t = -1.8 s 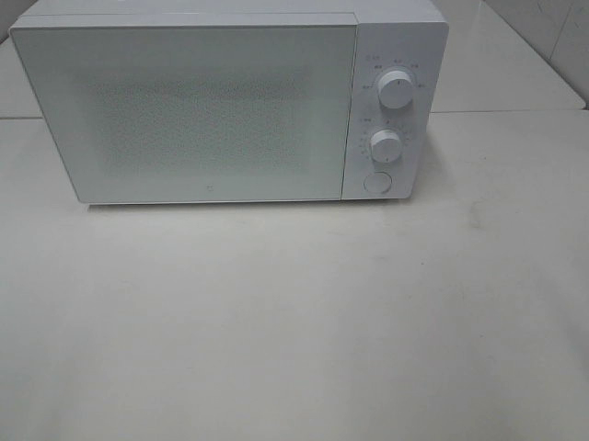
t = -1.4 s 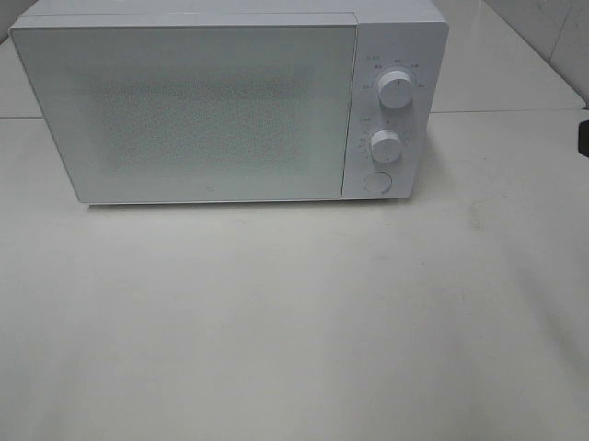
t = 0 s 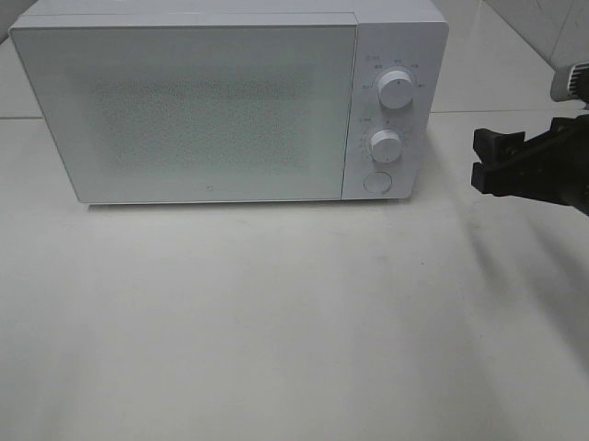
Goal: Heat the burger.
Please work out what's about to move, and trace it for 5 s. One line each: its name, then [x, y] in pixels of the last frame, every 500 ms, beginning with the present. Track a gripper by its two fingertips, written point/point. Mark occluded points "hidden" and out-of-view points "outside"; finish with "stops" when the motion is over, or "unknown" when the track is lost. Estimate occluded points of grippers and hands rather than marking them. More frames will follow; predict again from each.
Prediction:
black robot gripper: [477, 135]/[484, 133] [434, 169]/[442, 167] [392, 202]/[399, 201] [386, 197]/[393, 197] [395, 191]/[398, 196] [417, 203]/[417, 210] [423, 219]/[424, 226] [409, 212]/[410, 218] [393, 196]/[394, 202] [384, 188]/[385, 194] [379, 184]/[379, 190]

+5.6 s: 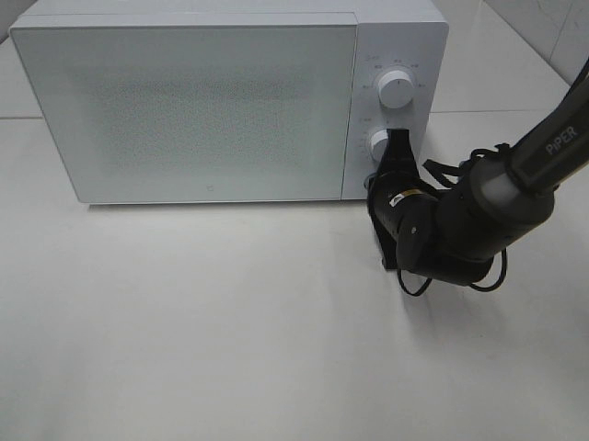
white microwave door: [191, 112] [192, 117] [156, 177] [133, 200] stops
black robot gripper: [373, 180]/[373, 186] [372, 178]/[372, 184] [372, 178]/[372, 184] [371, 177]/[371, 183] [376, 179]/[376, 185] [386, 204]/[386, 211] [379, 229]/[381, 235] [371, 267]/[375, 272] [394, 275]/[399, 279] [415, 263]/[421, 265] [407, 259]/[414, 261]

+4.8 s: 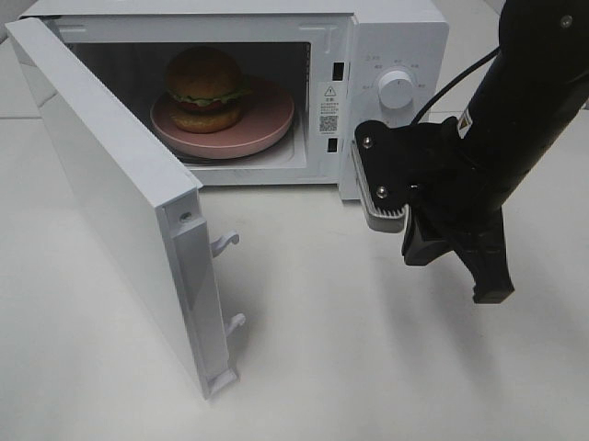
black robot gripper: [407, 261]/[414, 263] [407, 257]/[414, 257] [399, 258]/[427, 255] [354, 224]/[382, 224] [317, 199]/[342, 203] [291, 188]/[310, 196] [265, 177]/[278, 188] [246, 166]/[255, 182] [237, 154]/[245, 178] [233, 150]/[239, 175] [234, 150]/[239, 163]

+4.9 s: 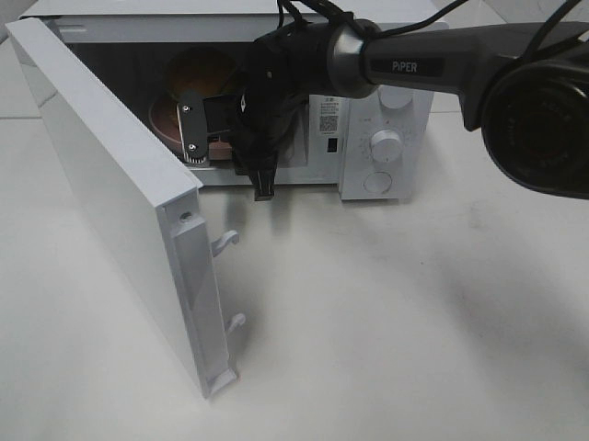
pink plate: [221, 118] [220, 118] [217, 127] [214, 136] [214, 143] [220, 148] [237, 161] [266, 176] [302, 191] [353, 216] [422, 224]
burger with lettuce: [205, 89] [205, 89] [202, 97] [198, 105] [199, 112] [206, 119] [220, 131] [248, 142] [284, 151] [328, 170] [391, 171]
black robot gripper: [234, 150]/[239, 164] [236, 149]/[239, 160] [237, 157]/[241, 167] [238, 164]/[242, 175] [243, 171]/[246, 181] [254, 179]/[258, 190] [274, 196]/[278, 207] [305, 217]/[310, 229] [346, 239]/[352, 251] [403, 278]/[411, 295] [467, 293]/[476, 313]

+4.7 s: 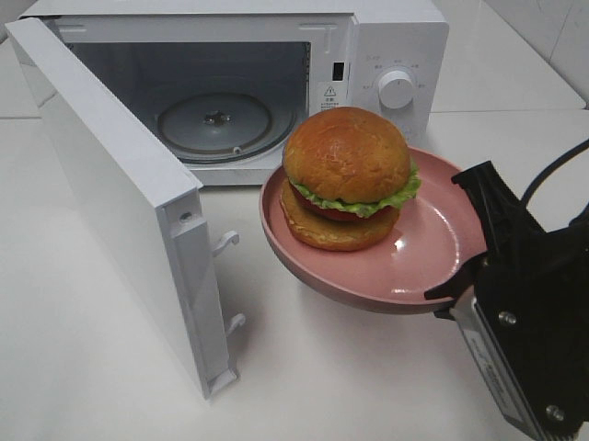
pink plate: [375, 227] [453, 222] [542, 205] [587, 194] [587, 207] hidden hidden [587, 317] [587, 324] stops
burger with lettuce: [348, 178] [420, 166] [519, 149] [587, 140] hidden hidden hidden hidden hidden hidden hidden
black robot gripper: [425, 295]/[435, 313] [494, 292]/[503, 313] [573, 271]/[582, 290] outside outside outside outside [574, 334]/[565, 347] [571, 354]/[560, 366] [569, 341]/[546, 355] [570, 339]/[545, 352]

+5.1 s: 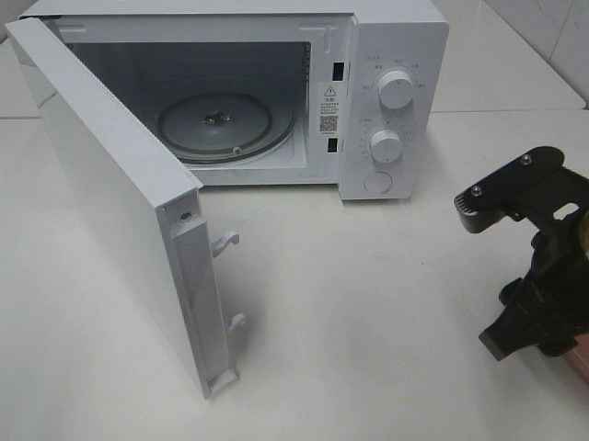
black robot gripper: [571, 340]/[546, 352] [582, 354]/[542, 349] outside outside outside outside outside outside outside outside outside

